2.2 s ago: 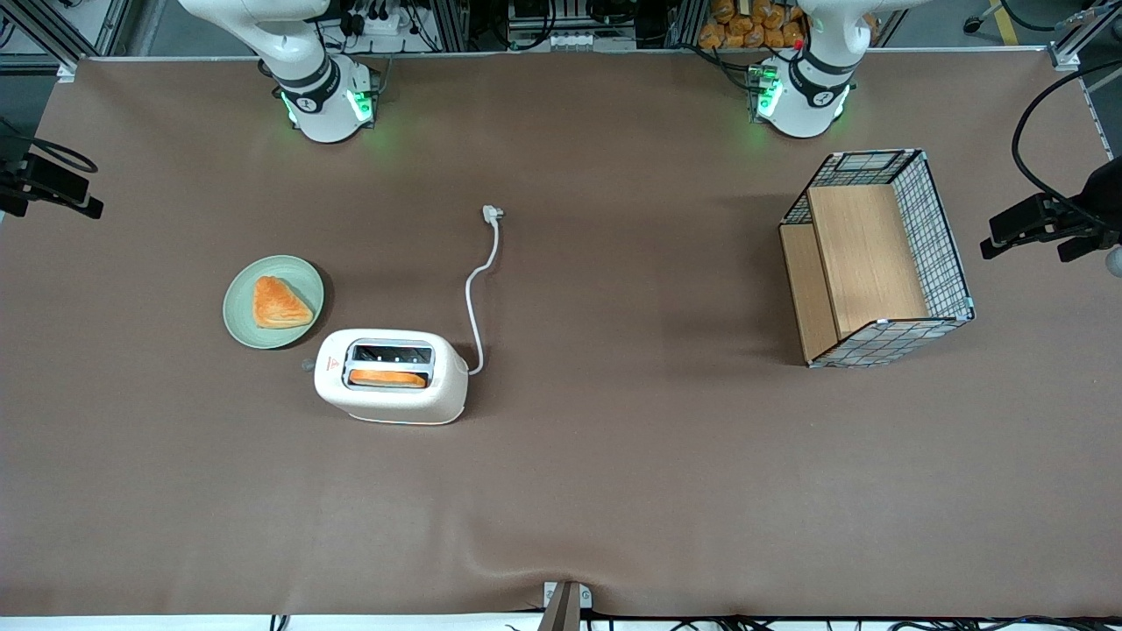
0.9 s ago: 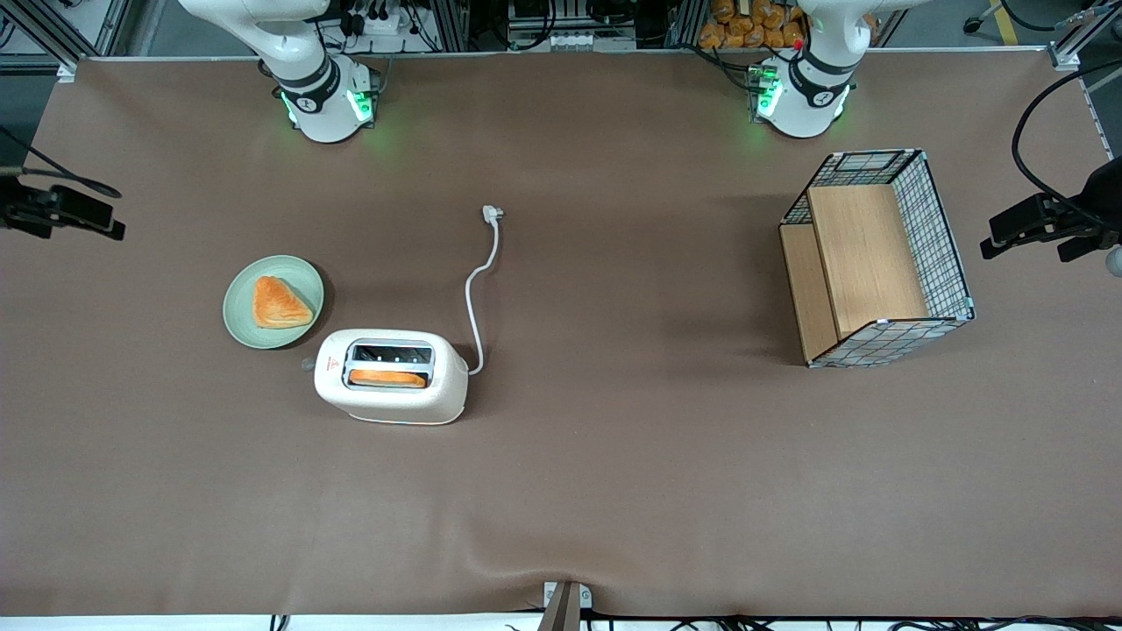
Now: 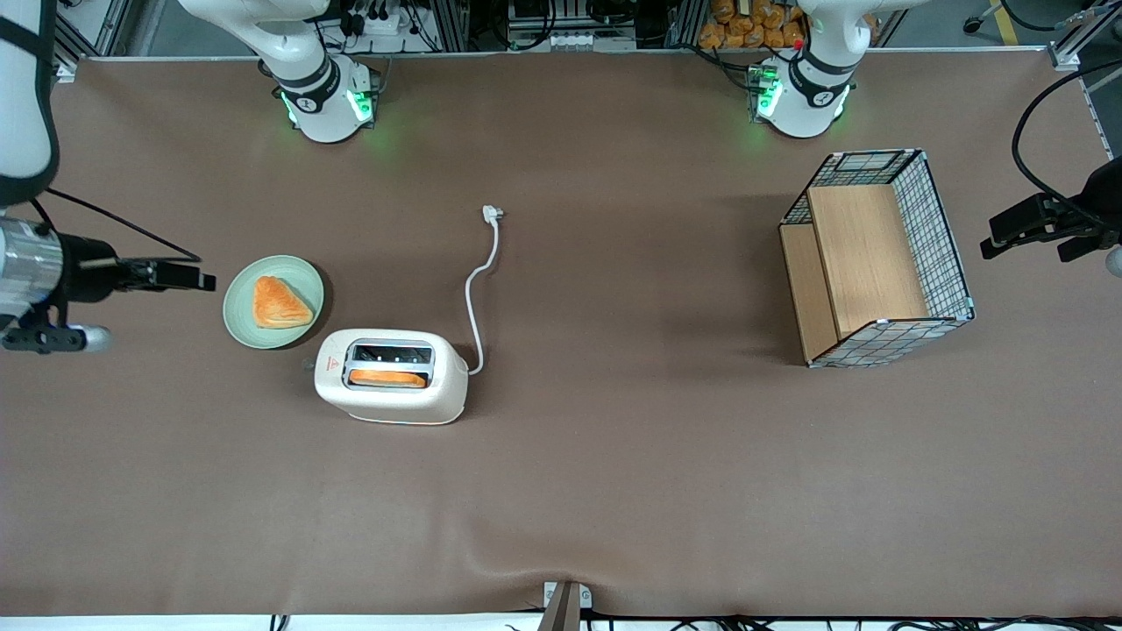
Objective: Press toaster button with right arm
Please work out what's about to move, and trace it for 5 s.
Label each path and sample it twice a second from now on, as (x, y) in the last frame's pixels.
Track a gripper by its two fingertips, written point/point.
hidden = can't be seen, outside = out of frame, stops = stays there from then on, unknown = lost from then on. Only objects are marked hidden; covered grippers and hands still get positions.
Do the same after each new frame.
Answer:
gripper: (166, 285)/(214, 283) (235, 311)/(248, 311) (268, 329)/(268, 329) (281, 341)/(281, 341) (299, 351)/(299, 351) (309, 359)/(310, 359) (316, 361)/(316, 361) (321, 364)/(321, 364) (326, 367)/(326, 367) (325, 368)/(326, 368) (312, 368)/(313, 368)

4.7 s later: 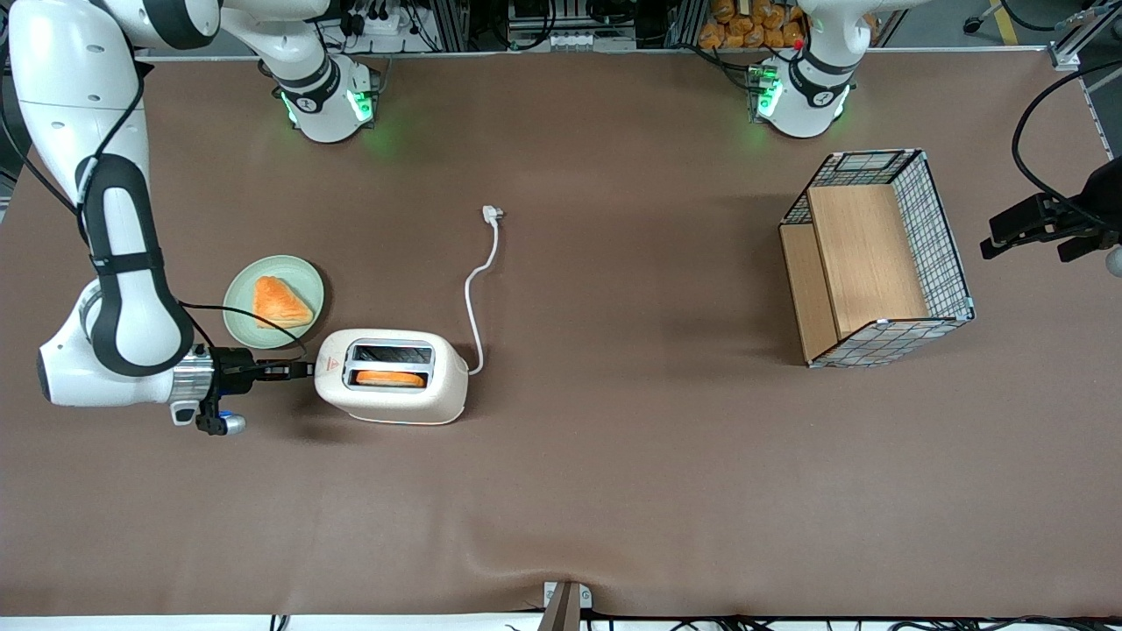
gripper: (325, 369)/(325, 369) (291, 363)/(292, 362) (208, 350)/(229, 345) (109, 326)/(163, 313) (50, 274)/(114, 265) (47, 251)/(111, 251) (56, 231)/(121, 232) (66, 223)/(133, 222) (41, 216)/(112, 217) stops

